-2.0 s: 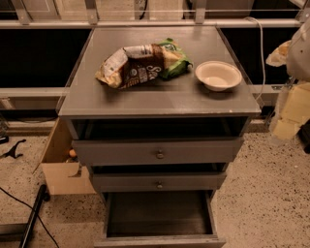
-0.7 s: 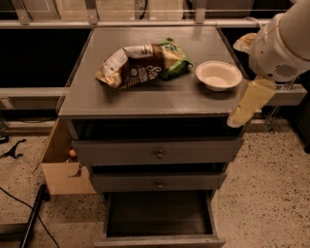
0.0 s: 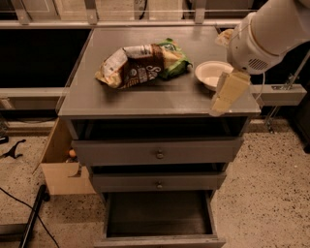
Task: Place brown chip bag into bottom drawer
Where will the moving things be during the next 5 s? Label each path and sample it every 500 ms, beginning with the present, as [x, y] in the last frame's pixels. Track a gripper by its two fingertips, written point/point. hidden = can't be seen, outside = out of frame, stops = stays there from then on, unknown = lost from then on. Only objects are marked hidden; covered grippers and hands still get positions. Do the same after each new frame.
robot gripper: [215, 114]/[217, 41] [209, 107]/[215, 33] [197, 98]/[202, 23] [182, 88]/[183, 15] [170, 83]/[166, 12] [159, 79]/[151, 11] [151, 77]/[142, 14] [144, 79]/[138, 21] [139, 83]/[134, 29] [135, 79]/[132, 40] [132, 73]/[133, 52]

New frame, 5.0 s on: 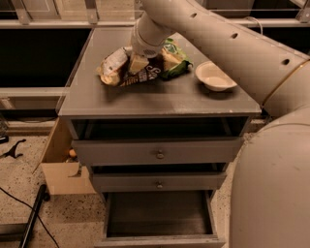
brown chip bag: [137, 65] [138, 64] [139, 62] [144, 54] [166, 62] [187, 74] [187, 77] [202, 96] [208, 132] [205, 163] [195, 176]
robot gripper: [132, 73]/[133, 52] [132, 71]/[133, 52] [133, 68]/[134, 49] [137, 60]/[139, 40] [156, 67]/[160, 45] [173, 79]/[179, 55] [173, 83]/[180, 58] [186, 101]/[193, 76] [193, 134]/[201, 112] [194, 164]/[201, 145] [189, 180]/[193, 162]

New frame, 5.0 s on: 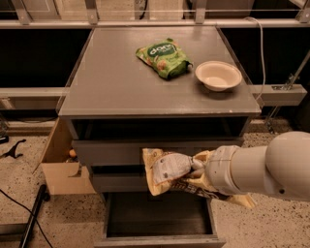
brown chip bag: [195, 176] [194, 177] [194, 178] [196, 182] [199, 186] [200, 192] [198, 200] [194, 202] [193, 203] [192, 203] [190, 205]
robot gripper: [189, 180]/[193, 162] [188, 180]/[192, 163] [188, 182]/[190, 165] [189, 185]/[192, 169] [192, 188]/[194, 174] [194, 194]/[196, 180] [192, 201]/[194, 188] [190, 204]/[191, 191] [188, 204]/[190, 192] [188, 205]/[189, 193] [186, 207]/[188, 195]

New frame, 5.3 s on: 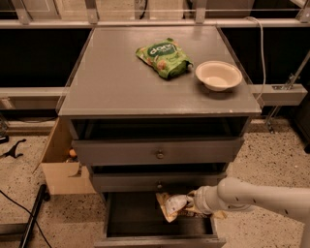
brown chip bag: [188, 206] [182, 209] [176, 211] [172, 213] [170, 211] [167, 208] [164, 205] [163, 205] [163, 205] [165, 206] [166, 208]
robot gripper: [186, 208]/[187, 197] [180, 210]/[182, 199] [175, 212]/[176, 201] [172, 214]/[173, 203] [170, 213]/[170, 202] [167, 210]/[167, 200] [165, 208]/[165, 198] [164, 206]/[164, 197] [163, 207]/[164, 198] [165, 208]/[165, 199] [166, 210]/[166, 199]

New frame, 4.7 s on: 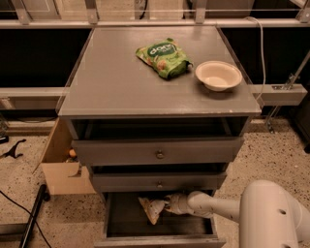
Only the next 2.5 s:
robot gripper: [165, 209]/[165, 199] [167, 210]/[166, 200] [168, 211]/[167, 200] [169, 213]/[168, 200] stops

